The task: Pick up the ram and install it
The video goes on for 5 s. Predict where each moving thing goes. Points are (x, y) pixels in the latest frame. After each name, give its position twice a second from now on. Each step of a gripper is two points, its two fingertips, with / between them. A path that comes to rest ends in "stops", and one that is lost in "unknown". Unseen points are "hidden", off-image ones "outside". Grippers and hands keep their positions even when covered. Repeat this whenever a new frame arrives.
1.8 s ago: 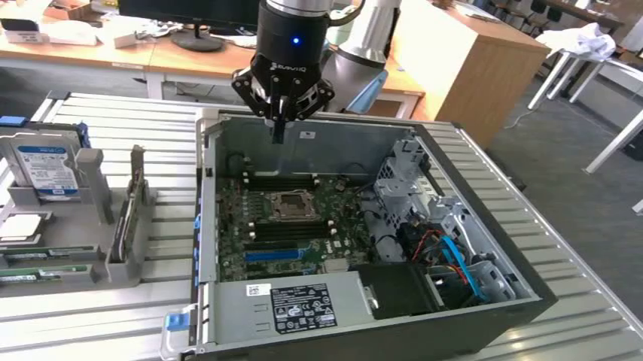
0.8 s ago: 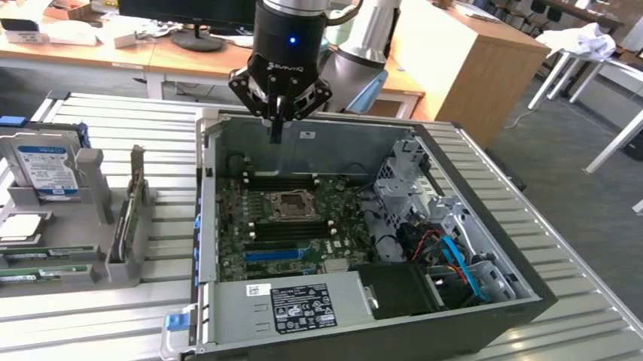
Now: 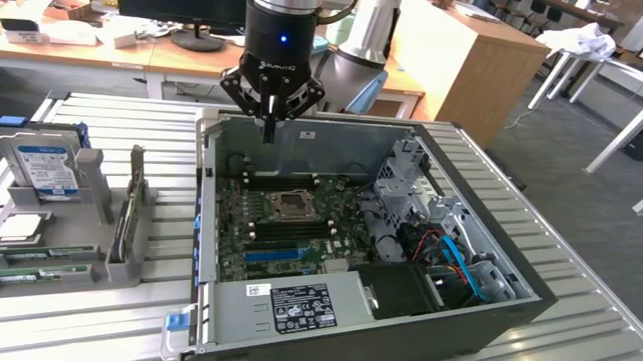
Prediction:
gripper: (267, 140)/(266, 140) (262, 139)/(261, 139) (256, 139)/(256, 139) (251, 139)/(250, 139) (246, 138)/(245, 138) (240, 138)/(239, 138) (234, 138)/(234, 138) (228, 137)/(227, 137) (221, 137)/(221, 137) (215, 136)/(214, 136) (208, 136)/(208, 136)

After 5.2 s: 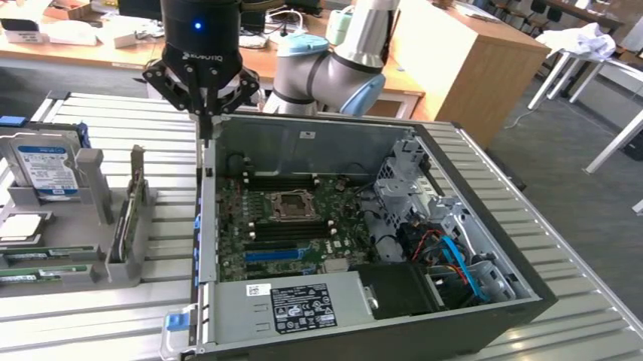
gripper: (205, 136)/(205, 136) (199, 135)/(198, 135) (192, 135)/(192, 135) (186, 135)/(185, 135) (179, 134)/(179, 134) (173, 134)/(172, 134) (166, 134)/(165, 134) (158, 133)/(158, 133) (151, 133)/(150, 133) (143, 133)/(142, 133) (135, 132)/(134, 132)

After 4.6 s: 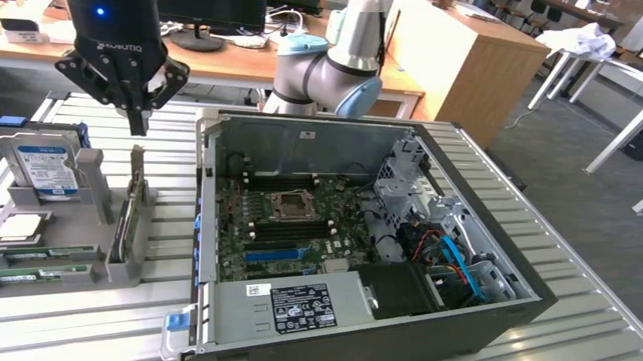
gripper: (141, 133)/(140, 133) (133, 132)/(132, 132) (124, 132)/(123, 132) (114, 131)/(113, 131) (104, 131)/(103, 131) (94, 130)/(93, 130) (83, 130)/(83, 130) (73, 130)/(72, 130) (62, 129)/(61, 129) (50, 129)/(50, 129) (38, 128)/(37, 128)

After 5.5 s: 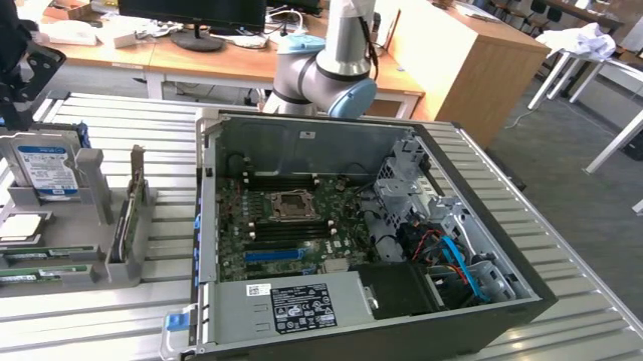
gripper: (25, 128)/(24, 128) (18, 128)/(17, 128) (17, 128)/(17, 128) (16, 129)/(16, 129) (13, 133)/(13, 133) (10, 139)/(9, 139) (6, 144)/(5, 144) stops

